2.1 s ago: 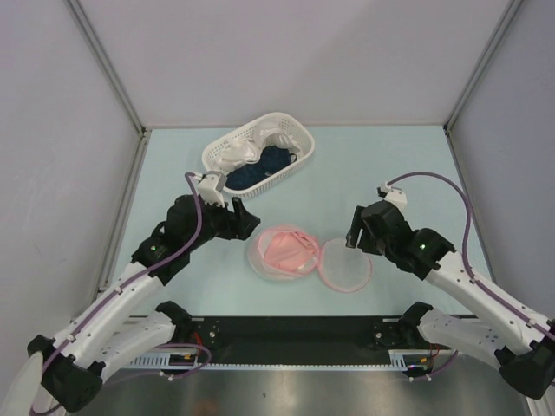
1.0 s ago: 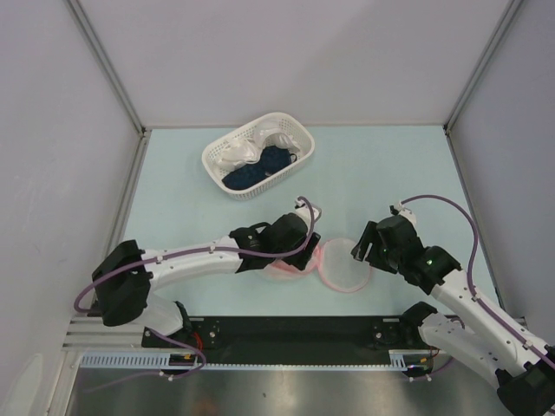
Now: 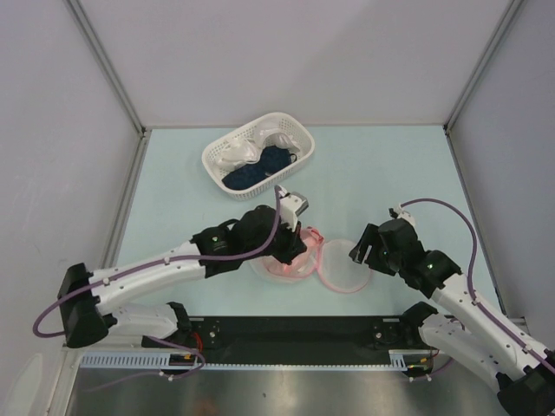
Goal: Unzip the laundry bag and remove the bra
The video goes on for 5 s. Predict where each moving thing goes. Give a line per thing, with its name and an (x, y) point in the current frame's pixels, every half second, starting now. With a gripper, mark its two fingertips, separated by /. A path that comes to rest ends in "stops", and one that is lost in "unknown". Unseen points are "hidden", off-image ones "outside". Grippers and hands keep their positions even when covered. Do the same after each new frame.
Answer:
pink bra: (292, 251) (280, 203) (250, 143) (246, 149) (253, 158) stops
robot's left gripper: (305, 247)/(305, 247) (282, 202)/(282, 202) (250, 130)/(250, 130) (239, 136)/(239, 136) (251, 148)/(251, 148) (248, 150)/(273, 157) (264, 145)/(294, 157) (298, 244)/(312, 259) (297, 259)/(309, 271) (296, 254)/(307, 263) (297, 261)/(302, 266)

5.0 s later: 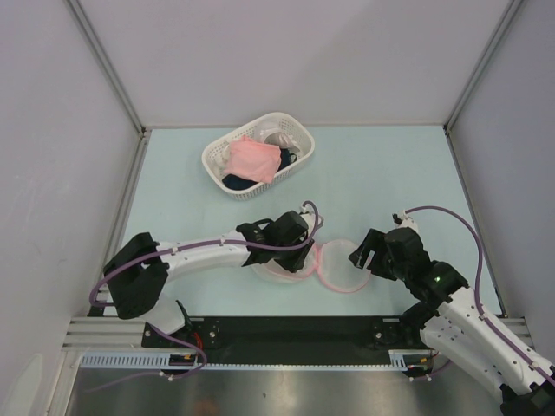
white bra: (285, 255) (287, 257) (297, 262) (316, 243) (300, 179) (244, 126) (228, 144) (224, 153) stops
robot's left gripper: (297, 261)/(302, 266) (301, 263)/(301, 263) (305, 254)/(305, 254) (321, 238)/(321, 238) (289, 149)/(289, 149) (241, 106)/(241, 106) (226, 125)/(226, 125) (236, 139)/(236, 139) (237, 159)/(251, 162) (222, 142)/(250, 144) (203, 154)/(234, 155)

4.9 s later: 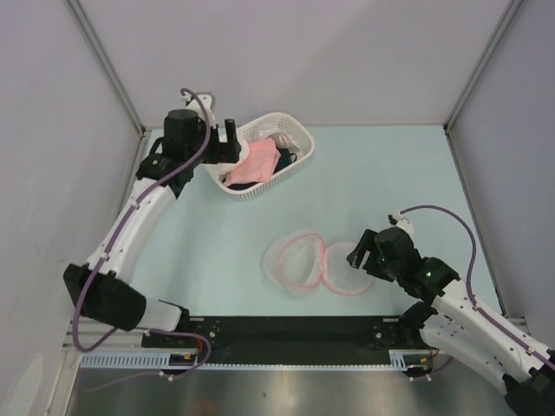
pink-trimmed mesh laundry bag: (318, 263) (318, 263) (318, 263) (318, 260) (320, 252) (309, 242) (292, 242) (291, 243) (298, 242) (297, 250) (296, 255)
robot's left gripper: (209, 146)/(240, 147) (195, 168)/(227, 171) (197, 181)/(228, 184) (198, 182)/(228, 185) stops
robot's right gripper: (349, 257)/(370, 265) (363, 262)/(384, 275) (366, 272)/(383, 283) (371, 275)/(371, 275) (384, 238)/(384, 238) (353, 220)/(353, 220) (308, 229)/(308, 229) (301, 233)/(301, 233) (319, 219)/(319, 219) (303, 236)/(318, 228) (290, 246)/(313, 234)

